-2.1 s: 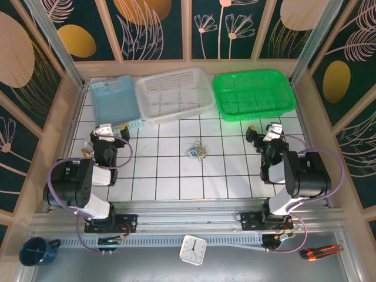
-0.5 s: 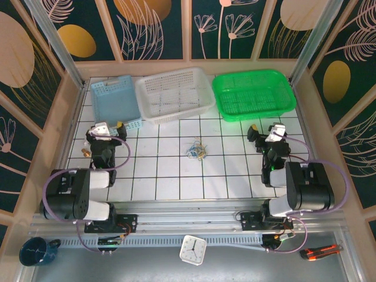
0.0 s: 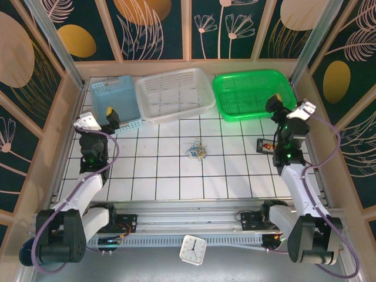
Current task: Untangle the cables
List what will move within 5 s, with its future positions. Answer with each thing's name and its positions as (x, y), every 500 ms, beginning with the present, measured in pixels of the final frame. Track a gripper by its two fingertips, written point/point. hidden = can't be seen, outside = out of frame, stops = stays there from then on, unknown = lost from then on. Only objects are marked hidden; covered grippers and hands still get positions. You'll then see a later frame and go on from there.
robot's left gripper: (86, 116)/(108, 109) (103, 105)/(119, 98) (142, 131)/(157, 125) (146, 135)/(162, 130) (153, 131)/(170, 128) (154, 131)/(171, 129) (156, 133)/(173, 131) (156, 133)/(173, 131) (164, 134)/(180, 137) (178, 139)/(193, 147) (181, 135)/(196, 143)
robot's right gripper: (278, 96)/(297, 107) (251, 105)/(266, 111) (206, 137)/(217, 138) (193, 128)/(202, 127) (195, 135)/(203, 133) (195, 139)/(200, 137) (197, 135)/(197, 135) (194, 127)/(194, 127) (194, 127)/(194, 127) (192, 129)/(192, 129) (191, 132)/(191, 132)

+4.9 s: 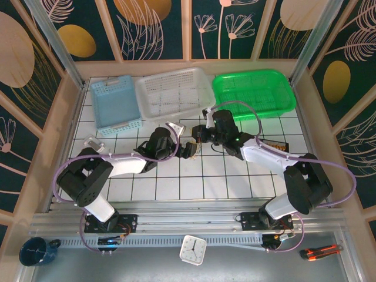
short yellow cable: (195, 145) (189, 141) (190, 129) (200, 116) (222, 106) (240, 100) (244, 105) stops
long blue cable: (193, 150) hidden hidden hidden (183, 153) stops
white cable: (194, 150) (189, 148) (187, 150) stops
tangle of thin yellow and blue cables: (194, 150) (189, 149) (187, 151) stops
robot's left gripper: (180, 136)/(196, 144) (184, 140)/(194, 144) (183, 146)/(191, 150) (182, 142)/(192, 147) (179, 131)/(195, 138) (176, 124)/(193, 129) (175, 124)/(192, 127) (171, 126)/(189, 127) (156, 130)/(173, 126) (155, 135)/(170, 129) (161, 136)/(176, 131)
robot's right gripper: (192, 131)/(192, 131) (189, 131)/(189, 131) (195, 109)/(195, 109) (213, 99)/(213, 99) (232, 92)/(232, 92) (252, 85)/(252, 85) (245, 85)/(252, 92) (224, 95)/(233, 100) (191, 131)/(200, 132) (189, 142)/(194, 142) (195, 142)/(200, 142)

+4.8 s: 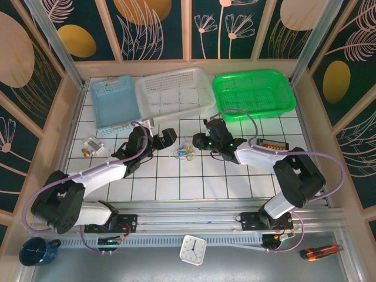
long blue cable: (183, 153) (183, 153) (183, 153) (183, 153) (186, 145) (189, 137) (190, 140) (189, 138) (187, 134) (191, 121) (198, 109)
white cable: (186, 152) (186, 152) (186, 152) (186, 152) (188, 145) (190, 139) (191, 144) (189, 144) (186, 144) stops
tangle of thin yellow and blue cables: (186, 153) (186, 153) (186, 153) (186, 153) (188, 146) (190, 140) (191, 145) (189, 145) (186, 145) stops
robot's left gripper: (158, 137)/(174, 132) (163, 138)/(178, 133) (161, 138)/(176, 133) (159, 135)/(175, 130) (159, 136)/(175, 131) (159, 138)/(175, 135) (168, 135)/(183, 137) (179, 133)/(193, 138) (185, 136)/(193, 139) (183, 143)/(189, 145) (182, 147)/(188, 149)
robot's right gripper: (194, 139)/(199, 140) (194, 142)/(198, 142) (184, 133)/(191, 132) (184, 134)/(189, 134) (186, 133)/(186, 133) (188, 117)/(188, 117) (190, 119)/(190, 119) (188, 121)/(188, 121) (188, 115)/(188, 115) (207, 82)/(207, 82) (229, 50)/(229, 50)

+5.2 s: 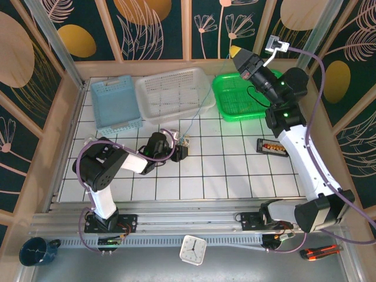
long blue cable: (201, 105) (227, 84) (241, 75) (236, 72) (217, 78) (194, 92) (186, 100) (188, 104) stops
white cable: (184, 144) (184, 145) (187, 147) (188, 150) stops
robot's left gripper: (182, 148)/(188, 149) (182, 148)/(188, 150) (182, 148)/(188, 150) (180, 138)/(193, 141) (166, 131)/(182, 131) (148, 128)/(164, 123) (146, 130)/(162, 124) (149, 133)/(165, 127) (155, 137)/(171, 132) (163, 133)/(178, 129) (166, 136)/(181, 132)
robot's right gripper: (232, 48)/(232, 48) (266, 14)/(266, 14) outside (265, 3)/(265, 3) outside (199, 26)/(199, 26) (175, 69)/(179, 72) (183, 71)/(189, 73) (195, 114)/(202, 115) (199, 155)/(207, 155) (201, 162)/(208, 162)

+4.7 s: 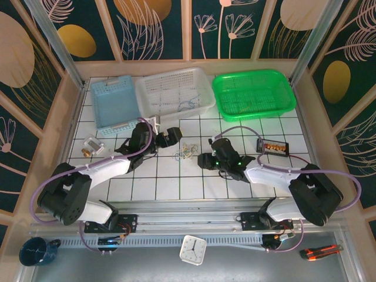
white cable: (189, 152) (188, 151) (188, 150) (188, 147) (189, 144) (191, 139) (192, 133) (194, 122) (196, 111) stops
tangle of thin yellow and blue cables: (187, 152) (186, 152) (185, 152) (186, 150) (187, 149) (190, 147) (192, 148) (193, 150) (194, 149) stops
robot's left gripper: (165, 135)/(180, 131) (166, 136)/(181, 132) (167, 134)/(182, 130) (167, 134)/(182, 132) (167, 137)/(182, 138) (177, 134)/(191, 138) (183, 137)/(195, 140) (186, 143)/(194, 145) (184, 147)/(192, 149) (183, 147)/(193, 150) (181, 142)/(194, 146)
robot's right gripper: (200, 159)/(208, 159) (200, 162)/(207, 162) (202, 161)/(202, 161) (199, 136)/(199, 136) (201, 131)/(201, 131) (198, 118)/(198, 118) (195, 110)/(195, 110) (194, 88)/(194, 88) (220, 39)/(220, 39) (217, 41)/(217, 41) (206, 70)/(206, 70)

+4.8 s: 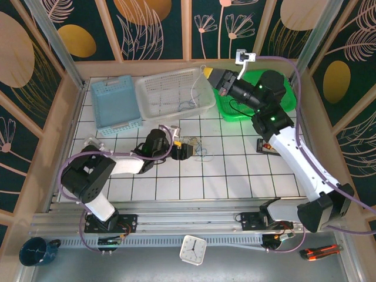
white cable: (195, 114) (197, 109) (198, 104) (203, 79) (217, 79) (279, 51) (267, 77) (250, 78) (245, 79) stops
robot's left gripper: (181, 144)/(193, 148) (188, 135)/(201, 140) (196, 134)/(204, 137) (193, 144)/(198, 146) (192, 145)/(197, 147) (191, 145)/(197, 147) (191, 138)/(203, 142) (192, 122)/(205, 128) (182, 139)/(199, 143) (178, 136)/(196, 143) (178, 134)/(195, 142)
robot's right gripper: (205, 70)/(205, 70) (208, 64)/(208, 64) (204, 56)/(204, 56) (237, 3)/(237, 3) outside outside (295, 0)/(295, 0) (264, 25)/(264, 25) (262, 26)/(262, 26) (260, 28)/(260, 28) (256, 28)/(256, 28)

